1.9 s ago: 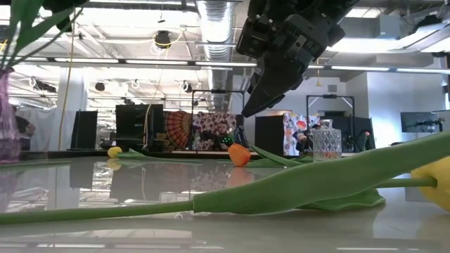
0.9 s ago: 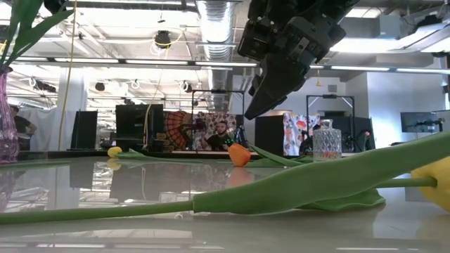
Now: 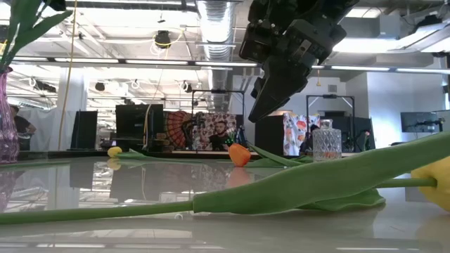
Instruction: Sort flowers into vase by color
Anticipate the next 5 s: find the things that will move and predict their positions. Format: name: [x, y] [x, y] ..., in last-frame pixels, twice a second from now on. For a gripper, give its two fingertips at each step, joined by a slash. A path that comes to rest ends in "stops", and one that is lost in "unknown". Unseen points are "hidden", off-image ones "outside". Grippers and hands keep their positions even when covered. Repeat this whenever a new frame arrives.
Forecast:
robot's left gripper: outside outside [67, 12]/[63, 4] [71, 53]/[69, 46] [78, 62]/[78, 57] [72, 57]/[70, 52] [72, 57]/[71, 52] [72, 59]/[71, 53] [72, 62]/[72, 57] [78, 27]/[77, 21] [127, 10]/[128, 7]
robot's right gripper: [253, 117]/[250, 121] [250, 115]/[247, 119] [250, 114]/[247, 119] [248, 113]/[245, 117] [181, 70]/[179, 75] [90, 88]/[90, 91] [8, 116]/[14, 119] [43, 135]/[51, 138] [80, 136]/[84, 141] [163, 84]/[161, 96] [212, 65]/[208, 79]

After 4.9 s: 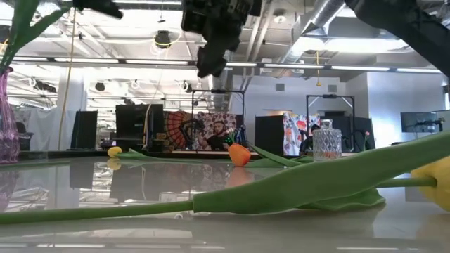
dark purple tulip: [21, 165] [21, 165] [21, 165] [21, 165] [21, 165] [21, 165] [21, 165] [28, 163] [77, 147] [126, 132] [174, 116]
robot's left gripper: [121, 19]/[122, 17] [127, 57]/[130, 56] [120, 100]/[123, 99] [119, 114]/[122, 114] [97, 129]/[102, 131] [62, 156]/[68, 159] [57, 167]/[62, 169] [80, 165]/[80, 165] [175, 122]/[175, 122] [219, 54]/[219, 54] [217, 43]/[217, 43]
robot's right gripper: [206, 62]/[202, 76] [241, 71]/[237, 83] [296, 109]/[292, 118] [369, 144]/[359, 152] [425, 156]/[407, 163] [417, 157]/[400, 163] [407, 156]/[392, 163] [412, 156]/[397, 163] [421, 159]/[405, 165] [345, 124]/[331, 128] [232, 45]/[226, 35]

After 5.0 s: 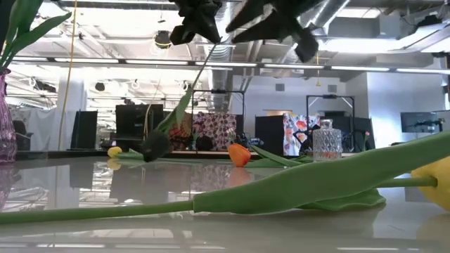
dark purple tulip: [174, 116] [175, 116] [187, 95] [216, 42] [226, 17] [221, 18] [217, 22] [216, 22] [215, 22] hidden hidden
robot's left gripper: [217, 43]/[217, 43] [221, 35]/[221, 35] [219, 39]/[219, 38] [195, 38]/[198, 34] outside outside [220, 1]/outside outside outside outside outside
robot's right gripper: [232, 45]/[226, 35] [208, 74]/[200, 59] [201, 73]/[199, 69] [220, 85]/[219, 84] outside [214, 1]/[214, 2] [213, 0]/[212, 1] [212, 1]/[212, 2] [212, 1]/[212, 2] outside/[210, 1] outside/[211, 0]

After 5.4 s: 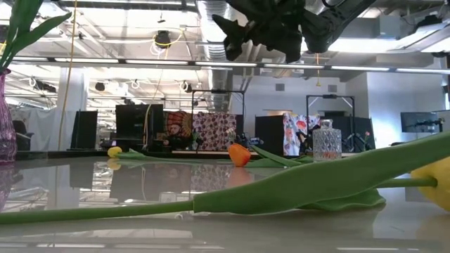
purple glass vase: [3, 121] [3, 121] [3, 121] [3, 121] [3, 121] [3, 121] [3, 121] [2, 112] [1, 98] [1, 93] [1, 93]
tulip with green leaves: [23, 31] [23, 31] [23, 31] [23, 31] [23, 31] [23, 32] [23, 32] [20, 30] [15, 27] [11, 24] [11, 24]
robot's left gripper: outside outside outside outside outside [50, 4]/[50, 4] [36, 12]/[36, 12] [37, 22]/[35, 17] [8, 21]/[5, 7] [19, 25]/[15, 11] [8, 23]/[4, 9]
robot's right gripper: outside/[213, 14] outside outside outside outside outside/[210, 3] outside/[210, 6] outside/[210, 6] outside/[210, 7] outside/[210, 11] outside/[211, 14]

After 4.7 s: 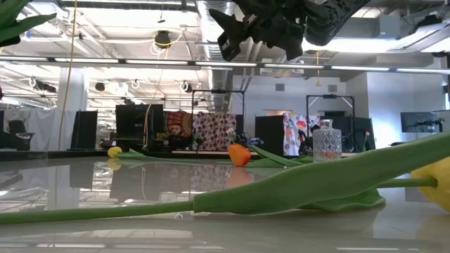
robot's left gripper: [19, 25]/[15, 12] [9, 18]/[5, 4] outside outside outside outside [32, 11]/outside outside outside [53, 2]/outside outside
robot's right gripper: outside/[210, 11] outside/[211, 16] [223, 7]/[211, 25] [219, 41]/[213, 57] [220, 42]/[214, 58] [222, 40]/[215, 56] [223, 40]/[216, 56] [225, 42]/[218, 58] [226, 41]/[219, 57] [228, 49]/[222, 65] [288, 117]/[284, 126]

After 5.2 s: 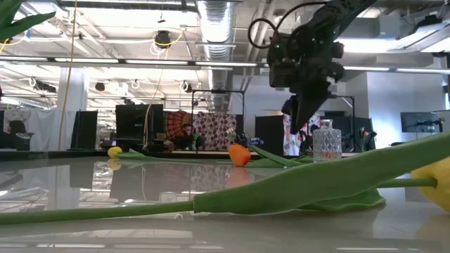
orange tulip: [267, 159] [267, 159] [267, 159] [262, 121] [298, 37] [302, 49] [303, 66] [304, 79] stops
robot's left gripper: outside [107, 15]/[113, 11] [109, 30]/[116, 30] [107, 35]/[113, 33] [109, 33]/[114, 30] [109, 34]/[114, 30] [109, 34]/[114, 31] [109, 36]/[114, 32] [109, 43]/[112, 39] [108, 46]/[111, 42] [108, 46]/[111, 43]
robot's right gripper: [298, 127]/[292, 134] [310, 161]/[304, 161] [308, 178]/[304, 177] [293, 140]/[293, 140] [295, 46]/[295, 46] [302, 60]/[302, 60] [302, 77]/[303, 78] [316, 83]/[318, 88] [331, 83]/[334, 88] [317, 113]/[325, 117] [289, 136]/[299, 141]

